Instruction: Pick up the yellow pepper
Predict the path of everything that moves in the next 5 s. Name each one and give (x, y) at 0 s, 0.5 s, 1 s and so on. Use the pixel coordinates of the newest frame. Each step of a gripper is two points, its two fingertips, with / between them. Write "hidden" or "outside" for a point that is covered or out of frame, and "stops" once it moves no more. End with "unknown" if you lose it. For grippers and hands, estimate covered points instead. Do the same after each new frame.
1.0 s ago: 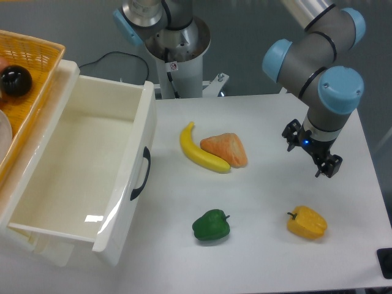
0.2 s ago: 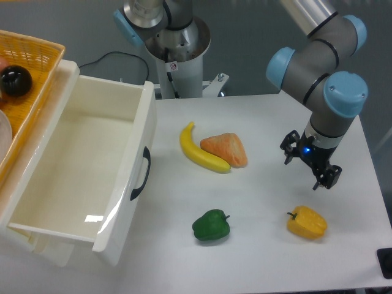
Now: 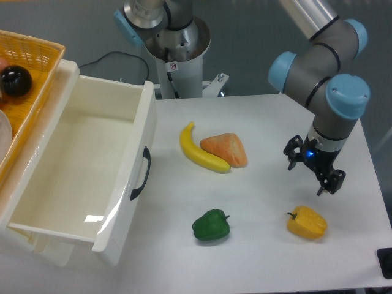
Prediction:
yellow bell pepper: (307, 222) (307, 222) (307, 222) (307, 222) (307, 222) (307, 222) (307, 222) (307, 224) (305, 220) (298, 212) (285, 204)
gripper: (316, 192)/(288, 170) (334, 205)/(314, 178) (345, 227)/(328, 197) (336, 230)/(325, 199) (324, 234)/(317, 203) (319, 237)/(313, 206) (313, 238)/(308, 207) (305, 236)/(301, 210) (301, 228)/(296, 210) (304, 221)/(291, 205) (294, 213)/(277, 199)

